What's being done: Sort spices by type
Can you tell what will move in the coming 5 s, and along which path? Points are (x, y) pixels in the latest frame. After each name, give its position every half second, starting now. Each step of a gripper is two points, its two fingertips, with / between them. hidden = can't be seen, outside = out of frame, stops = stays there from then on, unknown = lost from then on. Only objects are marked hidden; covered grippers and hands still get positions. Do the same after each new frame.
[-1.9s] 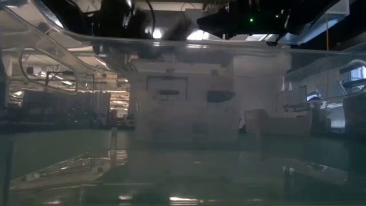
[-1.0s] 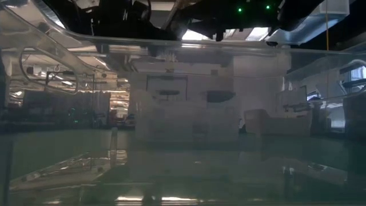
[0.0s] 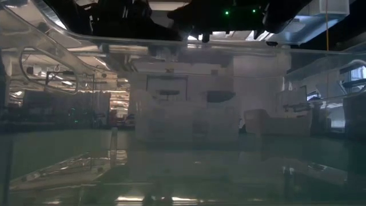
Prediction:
small pale spice jar: (182, 24) (208, 54) (234, 84) (254, 109) (252, 115) stops
robot's left gripper: (180, 44)/(177, 36) (156, 58)/(156, 54) (154, 60)/(153, 56) (155, 59)/(153, 57) (154, 60)/(153, 57) (154, 60)/(153, 57) (154, 59)/(153, 57) (154, 60)/(153, 56) (155, 59)/(154, 55) (157, 57)/(155, 53) (130, 52)/(124, 42)
robot's right gripper: (168, 12)/(172, 23) (210, 33)/(221, 34) (238, 74)/(251, 71) (244, 98)/(257, 95) (241, 106)/(254, 104) (240, 106)/(254, 104) (239, 107)/(255, 104) (237, 102)/(254, 98) (234, 80)/(250, 79) (199, 51)/(206, 54) (194, 45)/(198, 48)

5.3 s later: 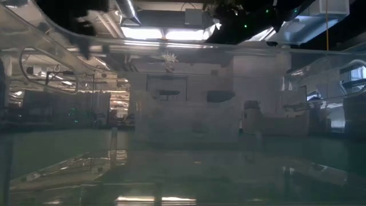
robot's left gripper: (91, 59)/(76, 48) (41, 59)/(20, 51) (13, 64)/outside (5, 76)/outside (4, 83)/outside (2, 93)/outside outside outside (5, 89)/outside (13, 65)/outside outside

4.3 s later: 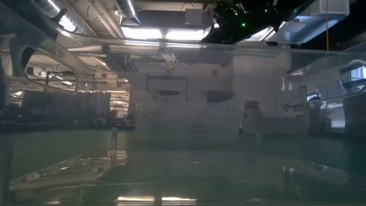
robot's left gripper: (18, 76)/outside outside outside outside outside (21, 82)/(21, 82) outside (13, 55)/(12, 55) (30, 60)/(18, 56) (29, 68)/(10, 67) (9, 84)/outside

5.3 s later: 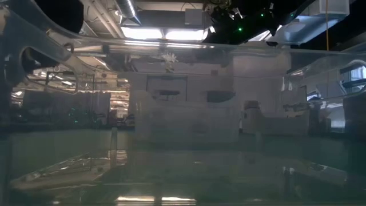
dark salt bottle with yellow lid: hidden hidden hidden hidden hidden hidden hidden hidden (28, 93) (51, 86) (73, 79)
robot's left gripper: (7, 90)/outside (9, 97)/outside (19, 100)/outside (19, 98)/(8, 99) (24, 80)/(3, 80) (6, 87)/outside (9, 96)/outside (8, 99)/outside (25, 93)/(7, 95) (50, 76)/(35, 75) (80, 62)/(67, 62)
robot's right gripper: (191, 51)/(197, 56) (191, 51)/(197, 56) (191, 51)/(197, 55) (191, 51)/(197, 55) (191, 51)/(197, 55) (191, 51)/(197, 55) (190, 50)/(197, 54) (190, 49)/(197, 54) (190, 49)/(196, 54) (193, 44)/(199, 51) (198, 47)/(204, 52)

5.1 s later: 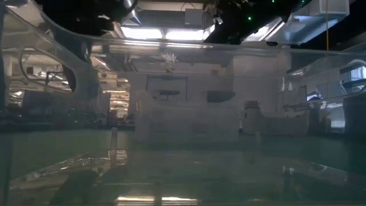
dark salt bottle with yellow lid: (77, 77) (103, 47) (129, 17) (131, 26) (126, 44) (119, 63) (113, 78) stops
robot's left gripper: (84, 63)/(70, 63) (98, 34)/(79, 30) outside (124, 4)/outside (133, 44)/(100, 46) (137, 54)/(98, 58) (144, 55)/(85, 61) (121, 6)/outside outside outside outside
robot's right gripper: (198, 47)/(205, 52) (198, 46)/(208, 55) (198, 28)/(207, 43) (199, 23)/(208, 37) stops

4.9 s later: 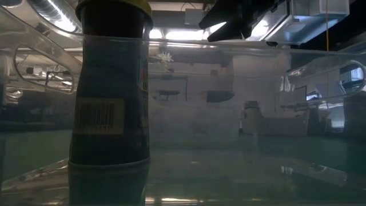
robot's left gripper: outside outside outside outside outside outside outside outside outside (218, 45)/(215, 36) (226, 57)/(225, 50)
robot's right gripper: (199, 24)/(208, 37) (199, 24)/(208, 37) (199, 24)/(208, 37) (199, 24)/(208, 37) (199, 24)/(208, 37) (199, 24)/(208, 37) (198, 22)/(207, 35) outside/(215, 16) outside/(222, 5) outside/(224, 9) outside/(224, 9)

